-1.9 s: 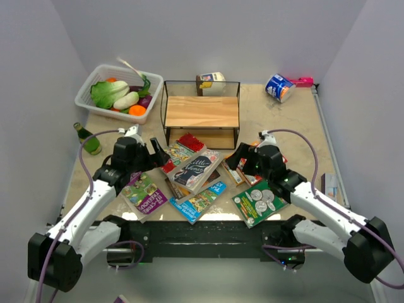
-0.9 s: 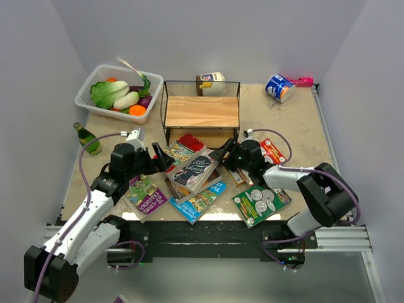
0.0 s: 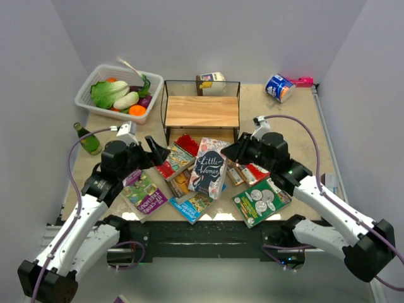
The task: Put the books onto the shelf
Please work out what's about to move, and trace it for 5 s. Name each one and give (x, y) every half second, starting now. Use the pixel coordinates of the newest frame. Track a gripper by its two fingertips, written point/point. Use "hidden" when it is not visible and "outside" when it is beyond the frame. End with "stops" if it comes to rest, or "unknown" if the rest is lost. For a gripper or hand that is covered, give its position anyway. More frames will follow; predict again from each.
Little Women book: (209, 168) (206, 178) (203, 180) (205, 177) (194, 104) (191, 86) (173, 85) (174, 88) stops
robot's left gripper: (151, 154)/(169, 151) (177, 144)/(185, 151) (187, 151)/(187, 162) (189, 156)/(188, 159) (179, 91)/(182, 93) (178, 77)/(183, 78) (164, 78)/(169, 78) (166, 82)/(172, 82) (161, 83)/(173, 83) (152, 82)/(168, 81) (115, 86)/(140, 80)
robot's right gripper: (222, 151)/(225, 151) (217, 155)/(219, 154) (214, 154)/(215, 154) (213, 154)/(214, 152) (241, 105)/(257, 108) (242, 97)/(258, 102) (240, 92)/(255, 98) (237, 96)/(252, 101) (238, 95)/(253, 101) (243, 91)/(258, 97) (251, 113)/(265, 119)

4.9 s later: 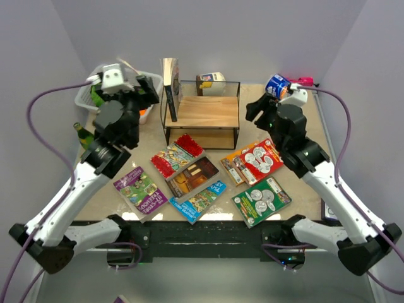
red book with white circles: (259, 162) (259, 162) (259, 162) (259, 161) (258, 161) (264, 156) (273, 149) (275, 146) (259, 129) (229, 104) (215, 93)
robot's left gripper: (124, 83)/(150, 78) (163, 127)/(180, 130) (187, 173)/(198, 177) (187, 172)/(198, 177) (188, 176)/(199, 180) (190, 177)/(201, 181) (192, 163)/(206, 169) (214, 150)/(236, 160) (221, 136)/(244, 147) (159, 133)/(181, 136) (143, 155)/(166, 153)
robot's right gripper: (249, 104)/(264, 110) (242, 147)/(256, 151) (250, 171)/(260, 181) (274, 163)/(283, 176) (274, 153)/(279, 165) (277, 149)/(278, 151) (283, 139)/(285, 141) (295, 134)/(298, 136) (272, 111)/(275, 112) (230, 82)/(234, 81) (208, 88)/(212, 87)

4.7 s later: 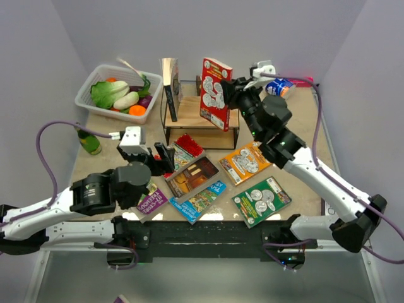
red book with white circles: (215, 94) (214, 92) (213, 89) (206, 95) (206, 91) (204, 90) (201, 90) (204, 92) (206, 93) (203, 93) (201, 93)
robot's left gripper: (150, 148)/(173, 148) (149, 153)/(171, 152) (165, 149)/(187, 151) (159, 156)/(180, 157) (158, 160)/(179, 160) (161, 159)/(182, 160) (160, 160)/(181, 161) (162, 162)/(182, 163) (162, 162)/(182, 163) (163, 163)/(183, 165) (175, 149)/(196, 152)
robot's right gripper: (223, 79)/(227, 79) (207, 87)/(211, 87) (213, 88)/(217, 87) (203, 94)/(207, 93) (201, 88)/(205, 87) (202, 85)/(206, 84) (202, 85)/(206, 85) (199, 96)/(209, 96) (205, 91)/(221, 92) (225, 93)/(244, 95) (254, 65)/(269, 71)

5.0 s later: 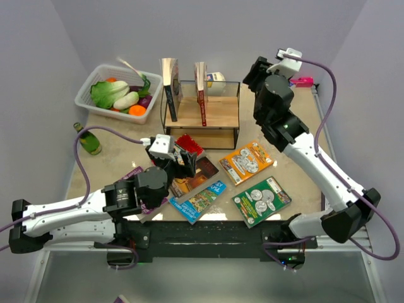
Little Women book: (171, 89) (171, 89) (171, 89) (171, 89) (171, 89) (168, 89) (165, 89) (162, 90) stops
red book with white circles: (201, 93) (202, 93) (202, 93) (202, 93) (200, 93) (190, 92) (181, 91) (172, 90) (166, 92) stops
robot's left gripper: (175, 149)/(196, 152) (204, 118)/(228, 124) (215, 110)/(225, 112) (228, 111)/(232, 112) (216, 107)/(220, 107) (213, 102)/(219, 102) (197, 104)/(205, 103) (189, 105)/(198, 103) (181, 101)/(191, 99) (184, 101)/(191, 101) (189, 103)/(196, 103)
robot's right gripper: (254, 65)/(269, 71) (246, 87)/(259, 91) (237, 92)/(249, 96) (237, 98)/(241, 100) (237, 98)/(237, 98) (237, 98)/(237, 98) (237, 98)/(237, 98) (236, 97)/(236, 97) stops

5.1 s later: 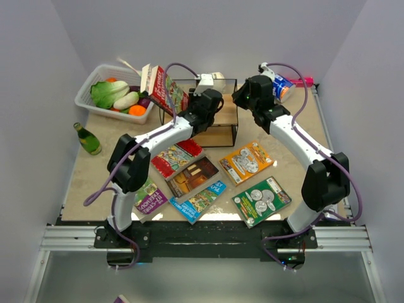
robot's left gripper: (189, 102)/(195, 102) (184, 102)/(187, 101) (175, 103)/(178, 102) (169, 105)/(176, 104) (172, 107)/(182, 106) (177, 108)/(189, 108) (176, 98)/(188, 98) (170, 94)/(182, 93) (172, 93)/(186, 93) (175, 95)/(190, 95) (174, 124)/(174, 124)

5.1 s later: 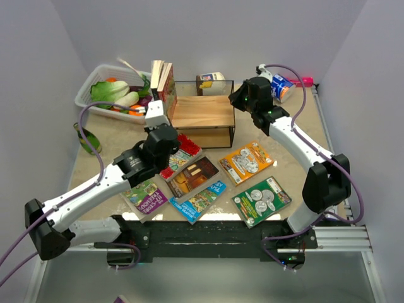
robot's left gripper: (171, 128)/(171, 128) (156, 140)/(156, 140) (158, 134)/(158, 134) (167, 130)/(167, 130) (170, 127)/(170, 127) (169, 122)/(169, 122) (169, 121)/(169, 121) (168, 120)/(168, 120) (165, 117)/(165, 117) (155, 117)/(158, 116) (171, 157)/(179, 157)
robot's right gripper: (232, 97)/(232, 97) (232, 98)/(232, 98) (232, 98)/(232, 98) (232, 98)/(232, 98) (232, 98)/(232, 98) (232, 98)/(232, 98) (232, 98)/(232, 98) (231, 98)/(232, 98) (230, 102)/(235, 105) (234, 102)/(249, 108) (245, 143)/(258, 150)

